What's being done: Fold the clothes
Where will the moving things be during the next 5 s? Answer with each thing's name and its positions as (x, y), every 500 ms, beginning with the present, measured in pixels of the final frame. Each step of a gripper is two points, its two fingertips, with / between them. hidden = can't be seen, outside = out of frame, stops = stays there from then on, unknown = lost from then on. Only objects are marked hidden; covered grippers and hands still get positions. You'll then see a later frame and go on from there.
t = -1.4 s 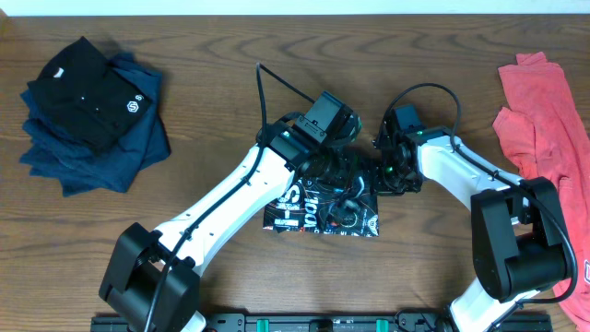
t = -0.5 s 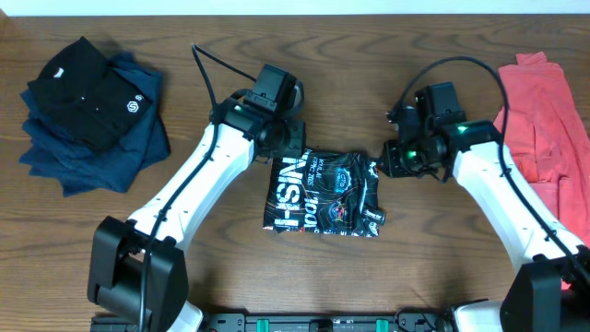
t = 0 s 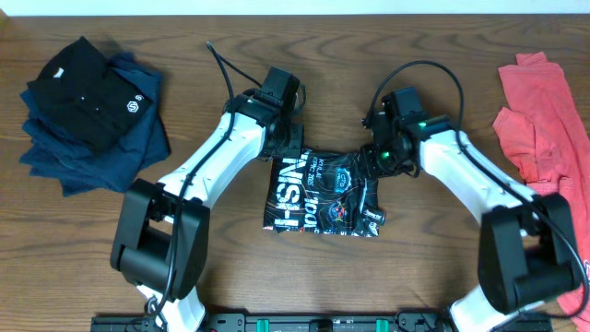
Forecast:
robot's left gripper: (281, 146)/(300, 148) (279, 146)/(298, 148) (271, 162)/(293, 164) (278, 179)/(300, 180) (288, 171)/(311, 174) (289, 189)/(312, 191) (296, 195)/(318, 198) (287, 176)/(313, 181) (264, 159)/(290, 160) (260, 143)/(290, 143) (300, 188)/(312, 188)
robot's right gripper: (361, 169)/(366, 168) (387, 180)/(393, 180) (395, 175)/(401, 175) (393, 150)/(402, 150) (393, 155)/(401, 155) (388, 150)/(394, 149) (384, 168)/(389, 167) (376, 189)/(380, 188) (361, 198)/(364, 198) (378, 190)/(378, 190) (400, 181)/(400, 181)

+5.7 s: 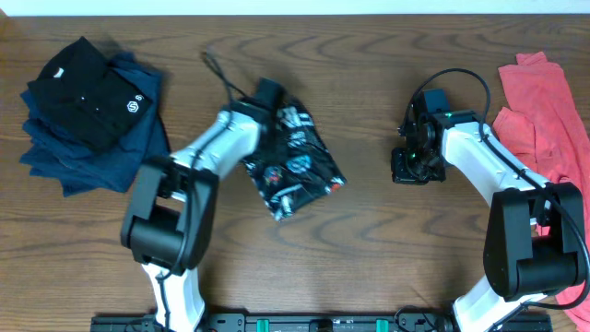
black printed shirt: (291, 159) (272, 156) (268, 155) (268, 155) (268, 155) (268, 155) (267, 154) (246, 145) (169, 109) (112, 89) (94, 95)
robot's left gripper: (265, 155)/(278, 156) (226, 155)/(258, 153) (219, 154)/(251, 145) (198, 146)/(228, 131) (216, 142)/(242, 128) (225, 139)/(243, 129) (232, 137)/(234, 135) (213, 126)/(214, 125) (129, 79)/(130, 78) (48, 62)/(49, 61) (20, 84)/(39, 68)

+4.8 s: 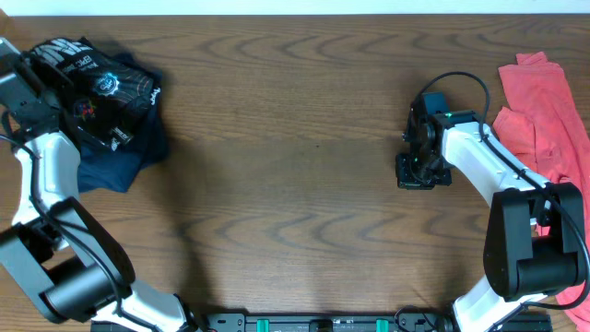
robot's left gripper: (32, 73)/(34, 72) (9, 91)/(46, 61) (50, 73)/(88, 49) (198, 84)/(239, 82) (222, 159)/(262, 161) (212, 154)/(255, 156) (173, 167)/(225, 170) (155, 173)/(211, 175) (159, 189)/(213, 191) (161, 210)/(214, 212) (161, 210)/(214, 212)
robot's right gripper: (409, 186)/(409, 186) (409, 186)/(409, 186) (399, 179)/(415, 180) (371, 138)/(409, 140) (382, 148)/(421, 152) (399, 139)/(444, 142) (431, 161)/(483, 164) (432, 202)/(484, 206) (432, 212)/(484, 216) (443, 216)/(497, 222) (442, 195)/(496, 196)

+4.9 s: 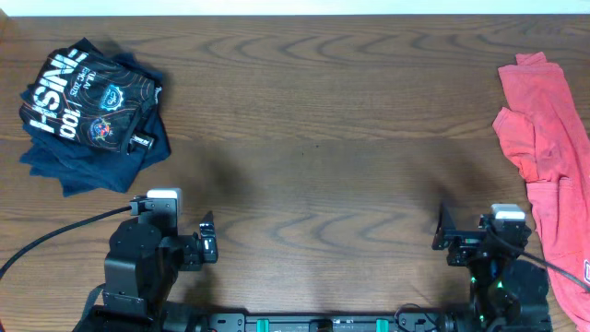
robot's left gripper: (161, 210)/(214, 212) (161, 210)/(214, 212) (161, 210)/(214, 212) (161, 210)/(214, 212) (160, 214)/(212, 215) (159, 213)/(209, 209) (161, 187)/(209, 184) stops
robot's right gripper: (444, 202)/(498, 204) (436, 181)/(488, 181) (432, 184)/(483, 184) stops

